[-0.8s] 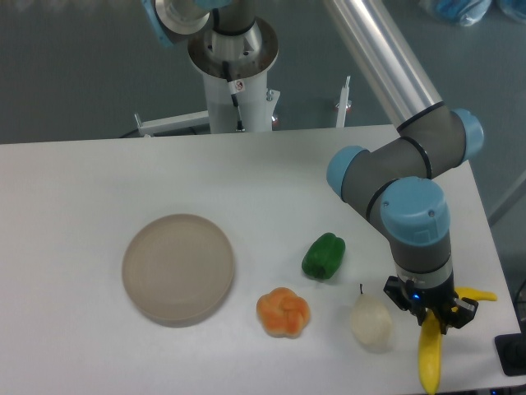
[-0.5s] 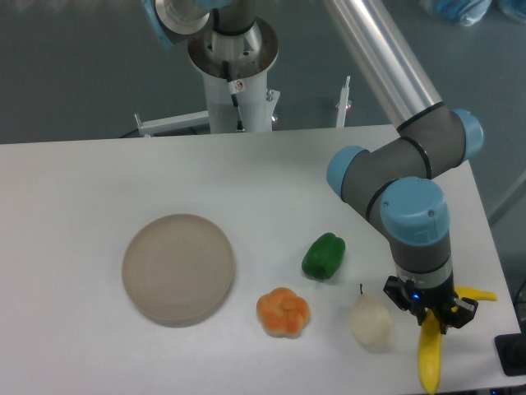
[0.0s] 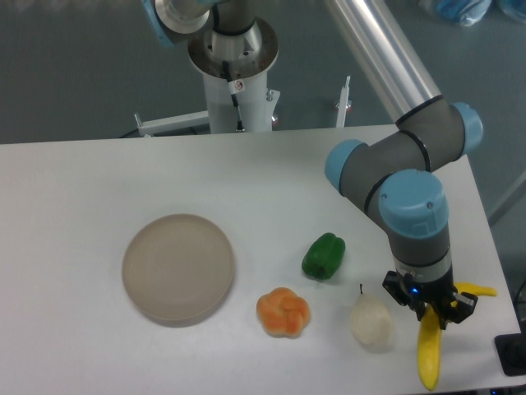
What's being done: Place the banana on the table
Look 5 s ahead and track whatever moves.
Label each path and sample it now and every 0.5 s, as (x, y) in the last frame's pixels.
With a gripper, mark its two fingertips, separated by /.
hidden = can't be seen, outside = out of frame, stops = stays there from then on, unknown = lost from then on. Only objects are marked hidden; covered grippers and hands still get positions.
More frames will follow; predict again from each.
yellow banana: (441, 323) (436, 279) (428, 220) (412, 192) (381, 191) (355, 190) (349, 191) (350, 193) stops
gripper: (444, 324)/(427, 318) (437, 281)/(421, 275) (427, 217)/(413, 209) (414, 187)/(402, 179) (379, 184)/(371, 175) (357, 187)/(348, 178) (352, 188)/(344, 179) (351, 189)/(343, 179) (351, 192)/(343, 182) (365, 200)/(343, 173) (394, 204)/(363, 177)

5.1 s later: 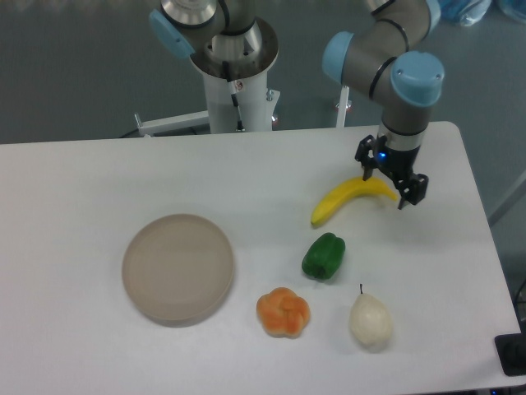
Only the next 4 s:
gripper: (400, 204)/(367, 178) (415, 228)/(373, 206) (433, 251)/(383, 236) (445, 267)/(392, 252) (445, 270)/(392, 254) (445, 271)/(393, 255) (437, 289)/(386, 270) (446, 303)/(394, 283) (441, 307)/(390, 287)

